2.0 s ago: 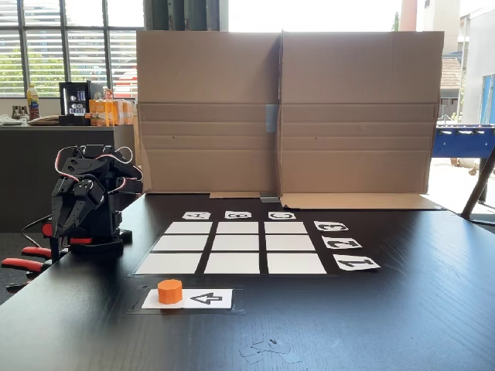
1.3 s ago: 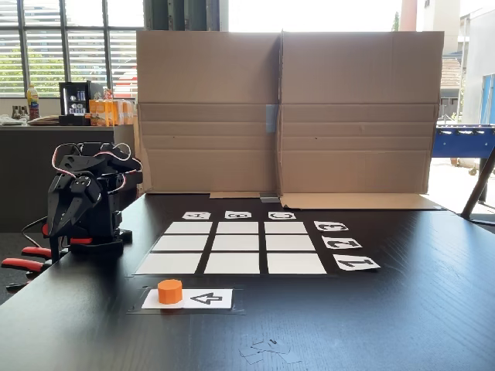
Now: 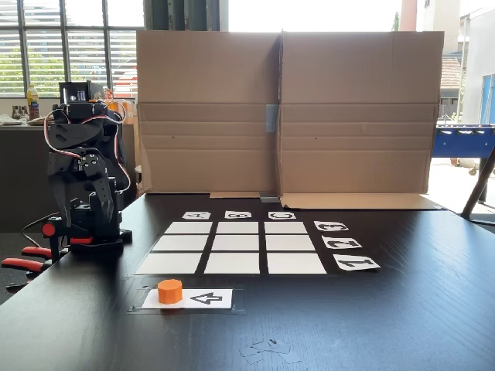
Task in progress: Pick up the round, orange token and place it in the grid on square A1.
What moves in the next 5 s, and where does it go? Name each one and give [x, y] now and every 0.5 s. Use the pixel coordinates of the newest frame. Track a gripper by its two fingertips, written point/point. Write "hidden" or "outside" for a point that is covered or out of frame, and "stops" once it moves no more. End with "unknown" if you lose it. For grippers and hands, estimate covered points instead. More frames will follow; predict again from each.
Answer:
orange token: [170, 291] [170, 291] [170, 291] [170, 291] [170, 291] [170, 291] [170, 291] [170, 291] [170, 291] [170, 291] [166, 268]
black robot gripper: [67, 224]/[108, 220] [100, 246]/[144, 238] [132, 264]/[178, 254] [154, 278]/[200, 267] [158, 283]/[203, 273] [154, 282]/[198, 273] [149, 282]/[194, 273] [146, 288]/[189, 278] [148, 294]/[192, 285] [148, 296]/[186, 291] [147, 273]/[182, 268]

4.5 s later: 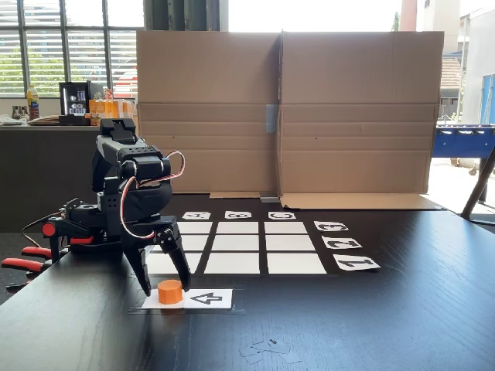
orange token: [170, 291] [166, 268] [162, 244] [156, 197] [169, 201] [173, 214] [170, 230] [165, 243] [161, 252] [168, 253] [171, 254]
black robot gripper: [148, 296]/[186, 291] [147, 273]/[182, 268] [146, 250]/[177, 244] [142, 203]/[170, 196] [156, 206]/[181, 200] [162, 220]/[186, 215] [159, 236]/[182, 230] [154, 248]/[178, 243] [150, 257]/[174, 253] [158, 259]/[180, 254] [161, 259]/[183, 254]

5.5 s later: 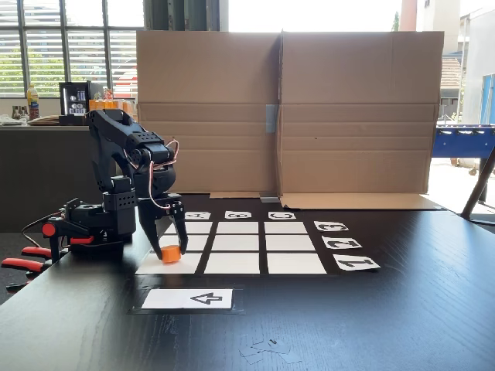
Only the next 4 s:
black robot gripper: [161, 260]/[183, 254] [159, 257]/[199, 244] [150, 227]/[198, 209] [100, 169]/[148, 154] [61, 184]/[86, 180] [62, 217]/[75, 215] [62, 244]/[66, 244] stops

